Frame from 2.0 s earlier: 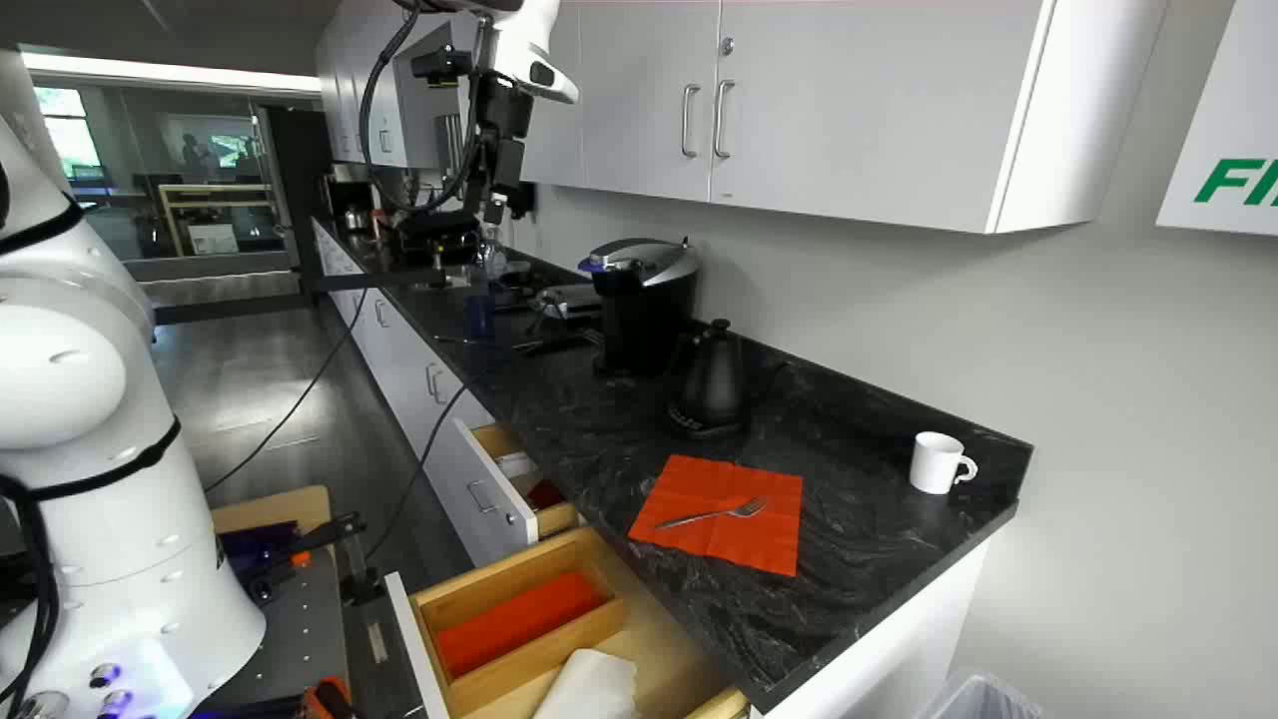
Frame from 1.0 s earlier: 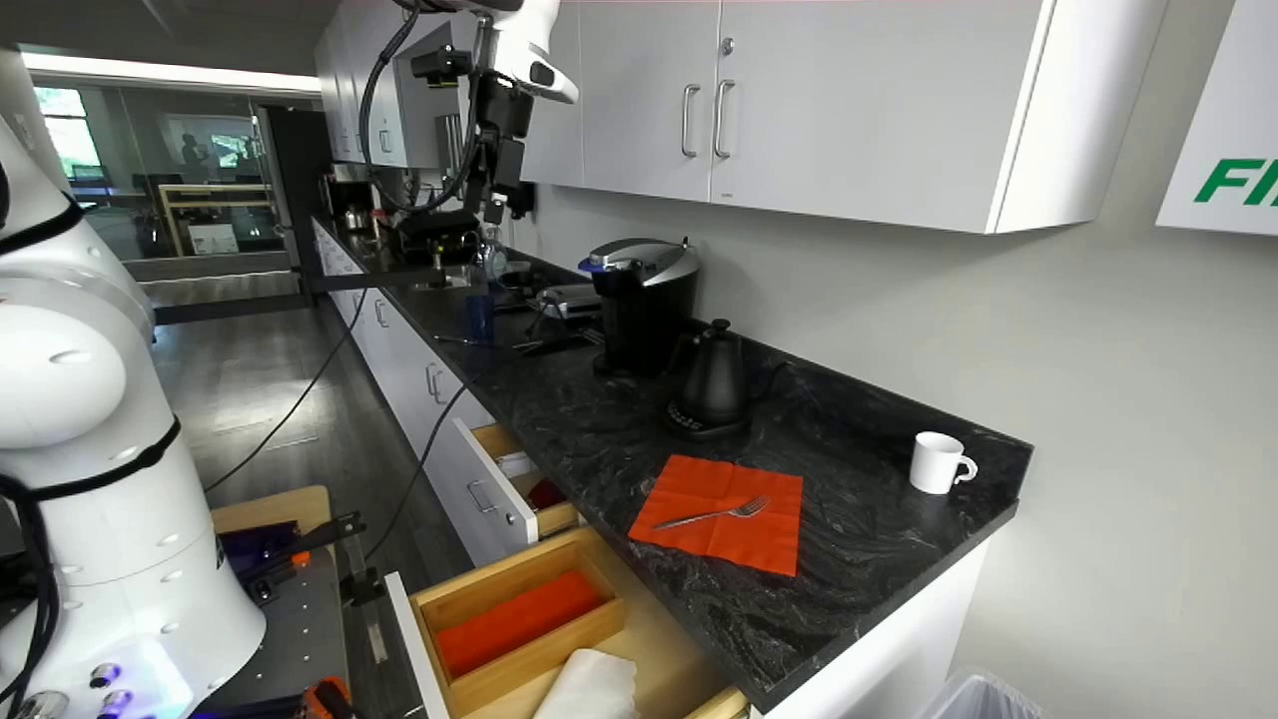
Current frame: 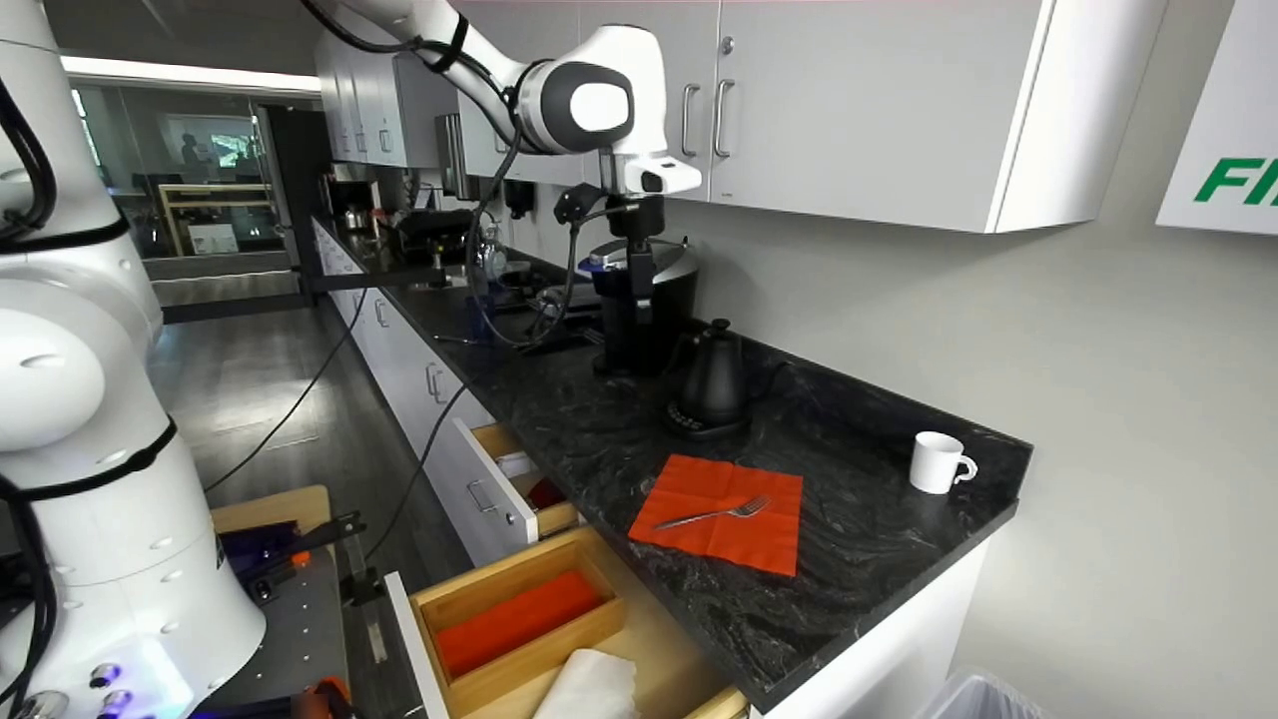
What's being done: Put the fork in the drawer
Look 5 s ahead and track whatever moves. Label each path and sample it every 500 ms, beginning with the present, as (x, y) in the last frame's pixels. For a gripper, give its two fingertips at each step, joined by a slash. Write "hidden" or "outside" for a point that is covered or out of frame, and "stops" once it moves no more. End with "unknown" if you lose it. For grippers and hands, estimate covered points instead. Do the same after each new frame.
gripper: (646, 320)/(642, 300) (651, 338)/(651, 319) (651, 338)/(651, 320) (662, 356)/(650, 336) (698, 425)/(672, 397) (739, 435)/(706, 408) (734, 455)/(701, 428) (654, 511)/(625, 478) (580, 552)/(554, 513) (577, 556)/(552, 517) (610, 555)/(583, 517)

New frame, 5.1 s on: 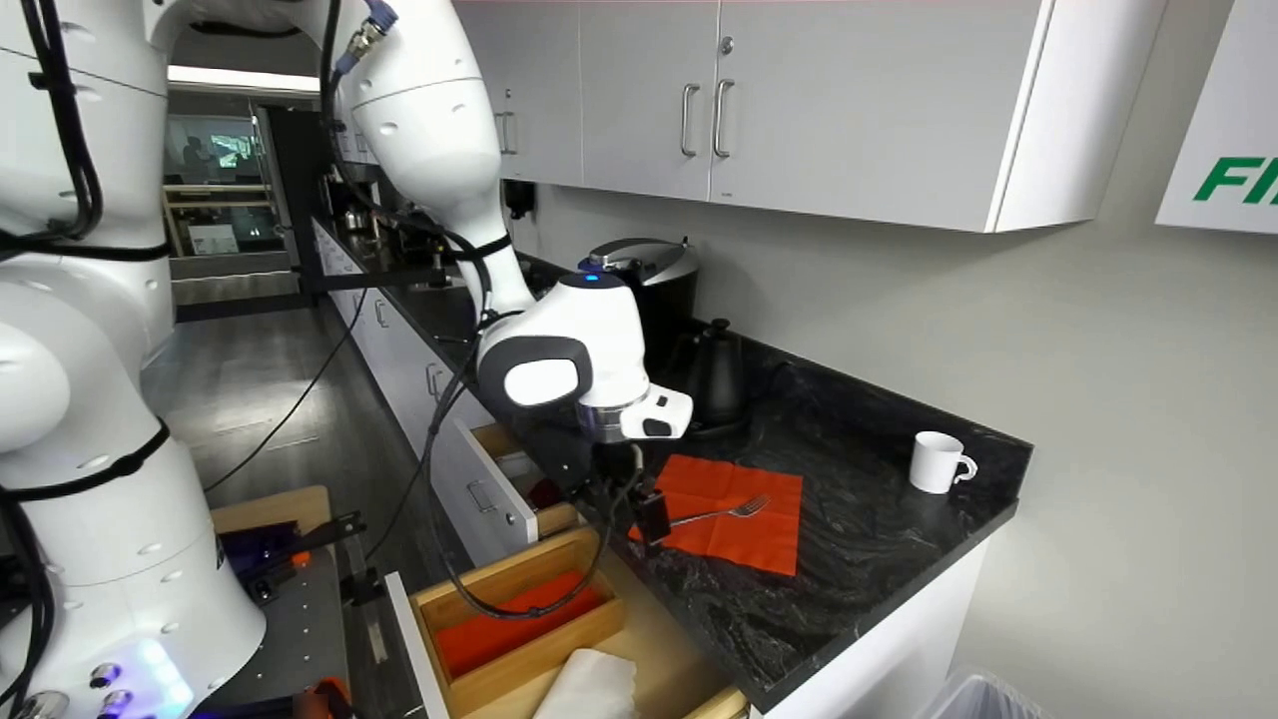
gripper: (651, 552)/(620, 516) (723, 550)/(686, 519) (760, 537)/(721, 510) (757, 528)/(720, 501) (738, 520)/(703, 494) (727, 528)/(697, 500) (724, 529)/(696, 500) (724, 530)/(698, 502) (720, 529)/(704, 512) (718, 525)/(710, 516) (718, 524)/(716, 521)

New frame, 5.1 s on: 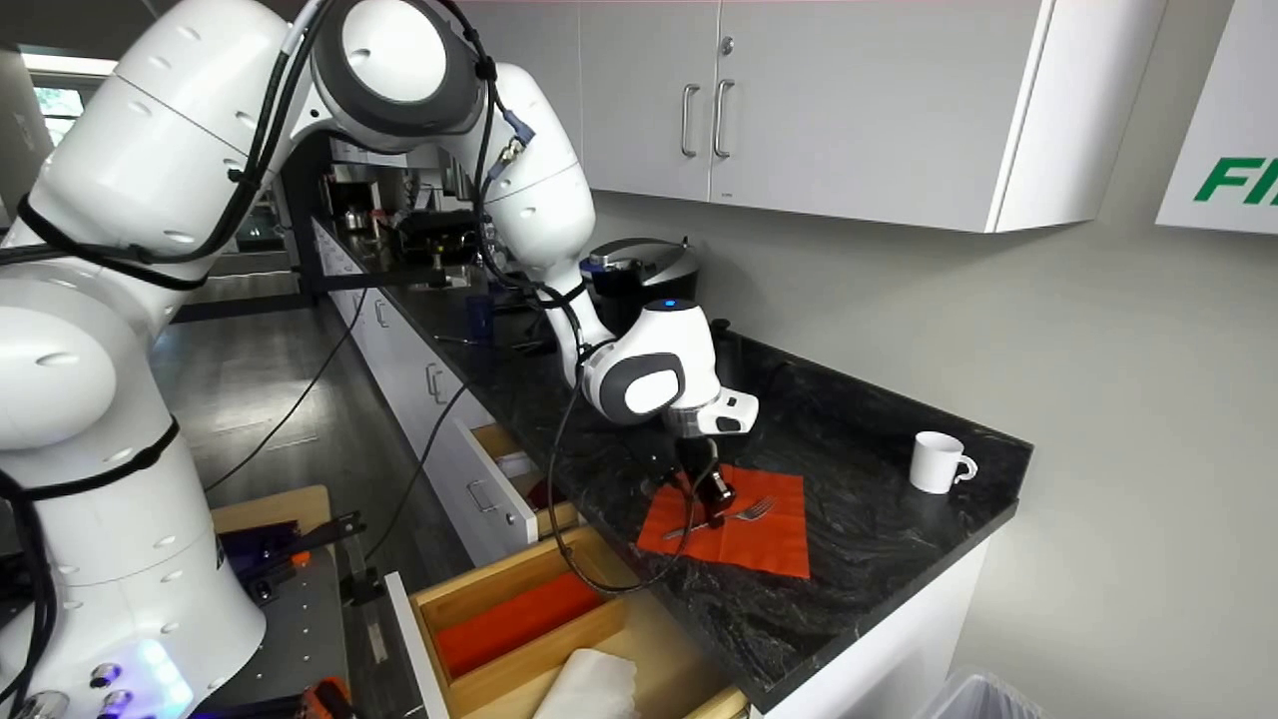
silver fork: (725, 517) (721, 495) (672, 503) (620, 514) (573, 526) (560, 543) (546, 561) (535, 569) (533, 560) (537, 572) (543, 605)
gripper: (719, 524)/(716, 521) (720, 497)/(717, 494) (658, 499)/(655, 497) (600, 517)/(597, 515) (565, 529)/(562, 526) (527, 551)/(524, 548) (538, 574)/(535, 571) (535, 572)/(532, 569) (532, 564)/(529, 561) (538, 565)/(530, 557) (545, 571)/(523, 546)

